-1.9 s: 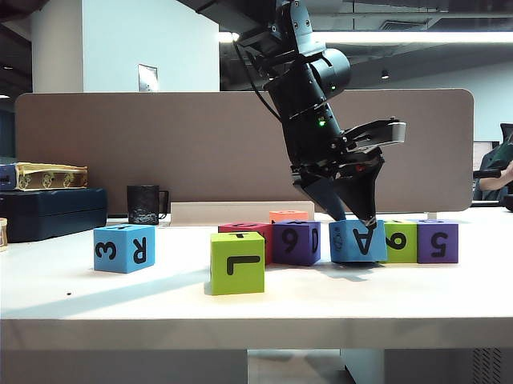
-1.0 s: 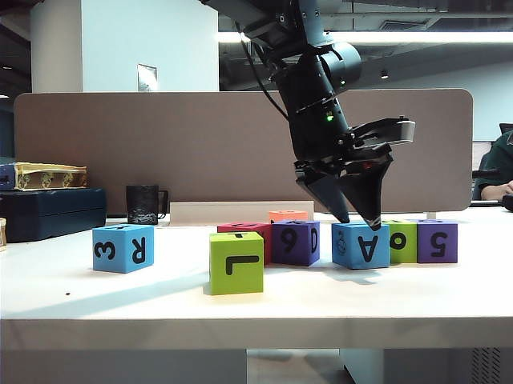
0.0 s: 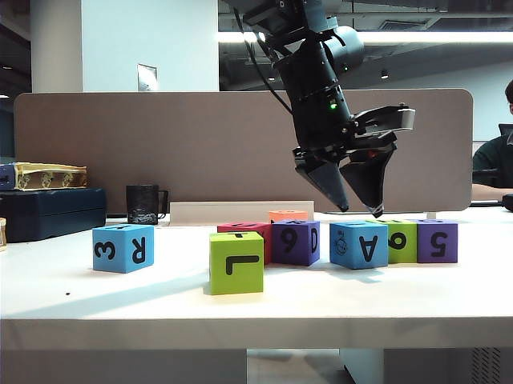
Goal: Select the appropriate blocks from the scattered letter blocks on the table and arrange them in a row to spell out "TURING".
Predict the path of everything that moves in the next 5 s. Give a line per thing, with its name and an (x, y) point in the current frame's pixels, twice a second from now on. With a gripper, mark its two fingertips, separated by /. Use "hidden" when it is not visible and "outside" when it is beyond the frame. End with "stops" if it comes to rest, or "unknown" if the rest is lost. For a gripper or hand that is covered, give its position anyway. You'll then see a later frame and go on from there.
blue block with letter A and fish: (358, 245) (358, 245) (358, 245) (360, 245) (346, 246) stops
purple block with number 9: (296, 242) (296, 242) (296, 242) (296, 242) (290, 242) (287, 242) stops
robot's left gripper: (347, 210)/(379, 215) (347, 205)/(385, 212) (337, 227)/(375, 236) (348, 240)/(374, 245) (328, 241)/(355, 249) (322, 239)/(359, 239) (327, 236)/(365, 231) (321, 235)/(369, 229) (280, 166)/(321, 166) (217, 183)/(251, 182) (214, 202)/(264, 199)

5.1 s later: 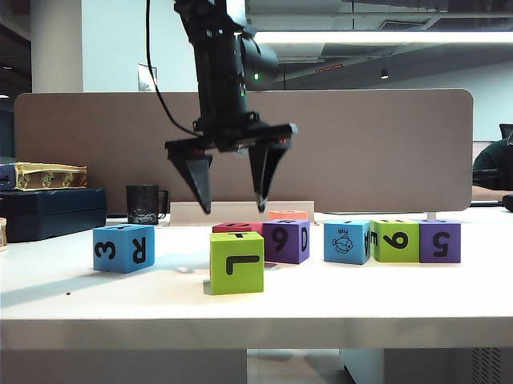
robot's left gripper: (210, 213)/(260, 212) (215, 240)/(252, 241) (219, 235)/(251, 238) (229, 228)/(258, 230) (223, 229)/(262, 231) (233, 177)/(275, 166) (252, 121)/(295, 101) (195, 123)/(232, 114) (203, 204)/(246, 201) (181, 217)/(257, 215) (192, 237)/(269, 235)

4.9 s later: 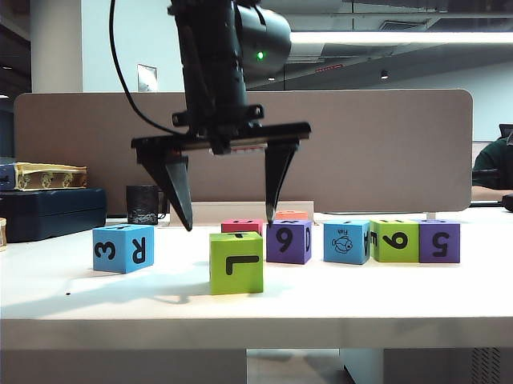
green block with letters L and T: (236, 263) (232, 264) (228, 264) (211, 224) (200, 202) (191, 204) (192, 226) (196, 237) stops
robot's left gripper: (192, 228)/(269, 224) (201, 255)/(264, 254) (209, 255)/(255, 255) (196, 215)/(235, 218) (166, 195)/(202, 197) (174, 197)/(207, 198) (181, 226)/(214, 225) (183, 229)/(217, 227) (181, 228)/(226, 225) (165, 182)/(192, 185) (161, 216)/(166, 217)

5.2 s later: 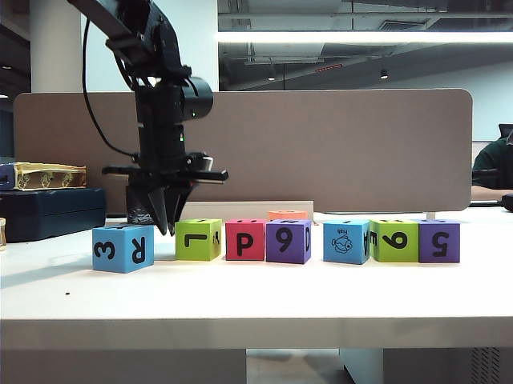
purple block with number 9: (289, 242) (295, 242) (313, 242) stops
red block with letter P: (245, 240) (256, 241) (274, 242) stops
green block with letters L and T: (198, 240) (219, 241) (235, 242) stops
robot's left gripper: (165, 233)/(171, 234) (192, 241)/(198, 241) (210, 242)/(216, 241) (184, 232)/(190, 233) (297, 200)/(302, 199) (322, 252)/(325, 252) (321, 251)/(324, 252) (316, 263)/(318, 264) (285, 152)/(288, 152) (175, 90)/(177, 90) (85, 80)/(87, 80)

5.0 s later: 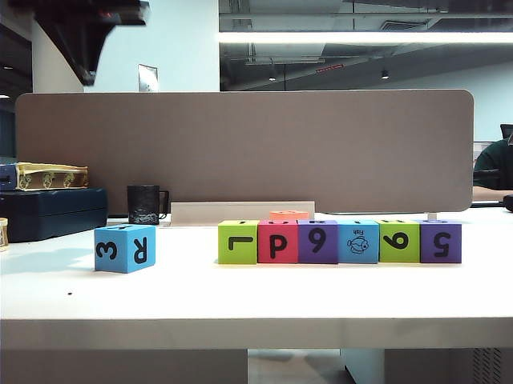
robot's left gripper: (87, 84)/(89, 84) (68, 42)/(70, 43) (68, 43)/(70, 44) (68, 43)/(70, 44) (70, 43)/(72, 43) (70, 43)/(72, 43) (70, 43)/(72, 43) (68, 43)/(70, 44) (68, 43)/(70, 44) (68, 43)/(71, 44) (67, 39)/(70, 39)

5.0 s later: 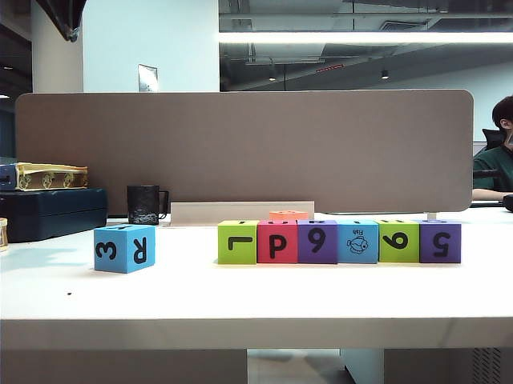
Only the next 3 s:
robot's left gripper: (69, 37)/(72, 37) outside outside outside outside outside outside

